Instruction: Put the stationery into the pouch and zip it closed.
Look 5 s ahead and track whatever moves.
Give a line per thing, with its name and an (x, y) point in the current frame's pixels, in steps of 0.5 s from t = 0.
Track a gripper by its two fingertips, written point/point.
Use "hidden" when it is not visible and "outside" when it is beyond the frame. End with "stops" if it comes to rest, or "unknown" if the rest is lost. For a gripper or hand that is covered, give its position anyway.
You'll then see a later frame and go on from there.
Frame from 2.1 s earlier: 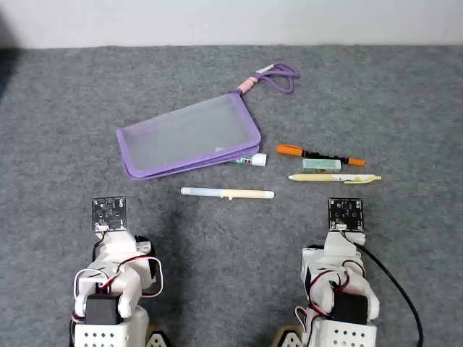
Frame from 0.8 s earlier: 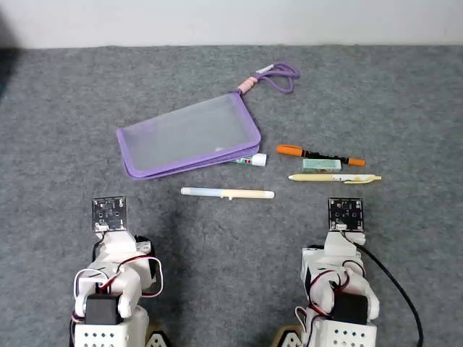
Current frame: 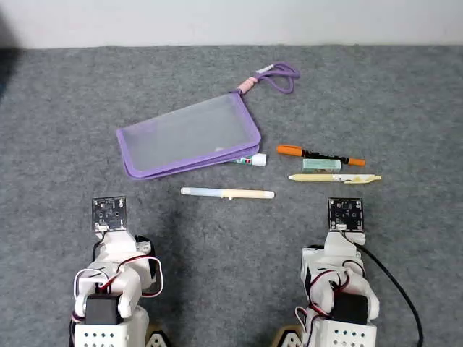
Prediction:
purple mesh zip pouch: (189, 136) (189, 136) (189, 136) (189, 136) (189, 136) (189, 136) (189, 136) (182, 136) (192, 118) (240, 77) (247, 95)
right gripper: (323, 243)/(328, 243) (323, 243)/(328, 243) (321, 236)/(327, 235) (307, 212)/(317, 204) (276, 183)/(291, 159) (247, 166)/(260, 132) (230, 161)/(238, 129) (219, 153)/(222, 141) (224, 141)/(228, 132) (250, 110)/(257, 105) (254, 126)/(262, 121)

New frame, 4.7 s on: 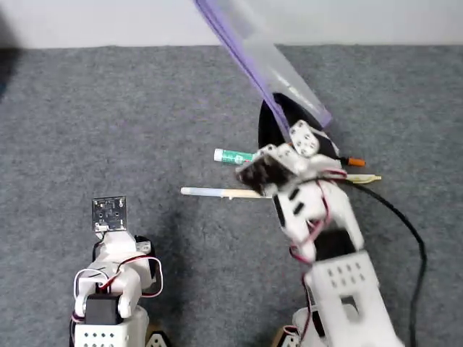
purple mesh zip pouch: (264, 61) (236, 117) (227, 156) (247, 163) (278, 171) (292, 172) (293, 161) (295, 150) stops
green and white glue stick: (240, 158) (240, 158) (240, 158) (241, 156) (241, 155) (241, 152) (242, 148) (242, 143) stops
right gripper: (265, 98)/(273, 93) (247, 146)/(255, 140) (242, 180)/(250, 175) (264, 187)/(272, 183) (298, 185)/(306, 181) (302, 193)/(309, 185) (285, 206)/(290, 193) (268, 219)/(272, 200) (268, 239)/(282, 209) (268, 238)/(285, 210) (269, 233)/(287, 209)

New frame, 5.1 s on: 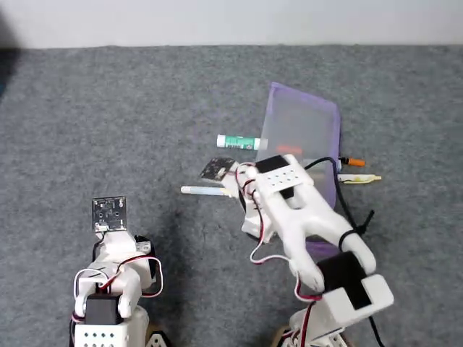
purple mesh zip pouch: (296, 150) (301, 144) (300, 147) (301, 151) (305, 154) (308, 156) (315, 153) (318, 152) (311, 167) (308, 172) (294, 177)
left gripper: (127, 234)/(133, 234) (127, 234)/(133, 234) (127, 234)/(133, 234) (127, 234)/(133, 234) (127, 234)/(133, 234) (127, 234)/(133, 234) (127, 234)/(133, 234) (138, 232)/(144, 232) (151, 203)/(162, 204) (166, 190)/(200, 196) (187, 186)/(230, 199)
right gripper: (270, 232)/(287, 209) (272, 228)/(284, 213) (271, 232)/(276, 227) (275, 228)/(281, 223) (279, 223)/(285, 219) (282, 219)/(288, 216) (293, 215)/(299, 214) (296, 215)/(303, 214) (291, 226)/(297, 225) (287, 229)/(293, 227) (263, 222)/(270, 218)

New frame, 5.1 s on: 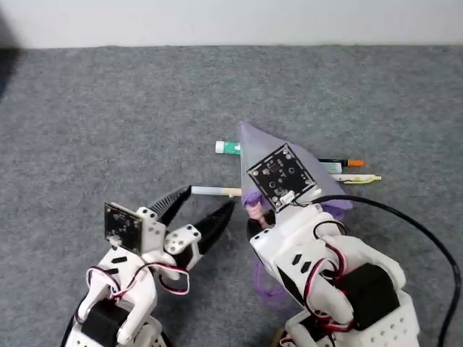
purple mesh zip pouch: (291, 178) (292, 179) (291, 180) (286, 180) (282, 179) (281, 180) (280, 181) (280, 182) (280, 182) (284, 179) (287, 177)
left gripper: (191, 186)/(235, 200) (209, 192)/(250, 212) (215, 201)/(253, 226) (211, 199)/(250, 220) (208, 197)/(247, 215) (156, 191)/(197, 197) (131, 189)/(173, 189) (114, 187)/(155, 185) (96, 185)/(138, 180) (139, 189)/(180, 192) (175, 197)/(219, 213)
right gripper: (257, 220)/(264, 216) (259, 227)/(266, 222) (253, 242)/(260, 237) (258, 246)/(271, 239) (262, 250)/(281, 241) (259, 263)/(283, 249) (252, 269)/(272, 257) (244, 273)/(257, 265) (235, 278)/(242, 273) (244, 253)/(250, 248) (252, 243)/(258, 238)

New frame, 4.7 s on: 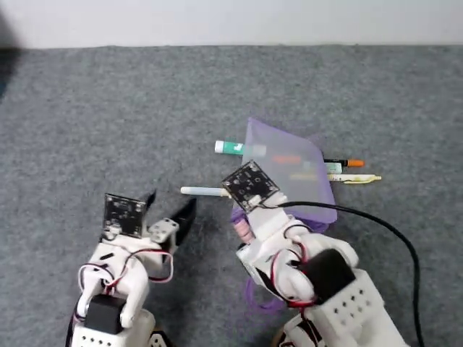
purple mesh zip pouch: (286, 177) (287, 177) (290, 176) (289, 177) (287, 178) (285, 178) (278, 176) (274, 178) (268, 177) (265, 179) (260, 175)
left gripper: (156, 190)/(196, 197) (188, 202)/(234, 224) (199, 200)/(247, 226) (200, 197)/(247, 224) (200, 197)/(244, 224) (200, 197)/(241, 225) (202, 199)/(230, 213) (209, 203)/(224, 217) (212, 205)/(216, 209) (209, 208)/(214, 212) (201, 201)/(210, 207)
right gripper: (247, 244)/(254, 239) (254, 242)/(261, 237) (257, 242)/(263, 237) (257, 245)/(263, 240) (256, 249)/(262, 244) (255, 254)/(262, 249) (255, 255)/(261, 250) (248, 258)/(255, 253) (257, 253)/(264, 249) (294, 238)/(301, 235) (311, 234)/(324, 229)

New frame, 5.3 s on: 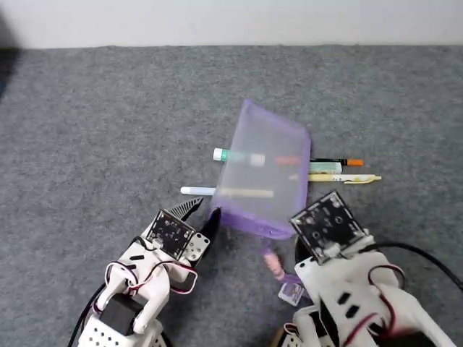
purple mesh zip pouch: (263, 171) (262, 168) (261, 168) (261, 168) (258, 167) (255, 166) (254, 179) (243, 193) (225, 192) (207, 190) (178, 190)
green and white glue stick: (239, 157) (240, 153) (240, 153) (240, 153) (240, 153) (240, 153) (237, 159) (235, 168) (233, 174) (232, 176) (231, 179)
left gripper: (203, 197)/(220, 207) (195, 197)/(216, 206) (143, 188)/(176, 193) (141, 188)/(180, 192) (142, 189)/(184, 194) (143, 191)/(189, 198) (158, 190)/(206, 206) (168, 191)/(196, 214) (169, 190)/(181, 212) (155, 193)/(164, 210) (133, 202)/(140, 214)
right gripper: (301, 234)/(323, 226) (297, 231)/(325, 221) (281, 248)/(309, 236) (265, 260)/(289, 243) (261, 249)/(279, 235) (261, 232)/(271, 223) (260, 236)/(266, 231) (254, 249)/(261, 244) (266, 244)/(273, 239) (272, 238)/(280, 233) (273, 235)/(301, 227)

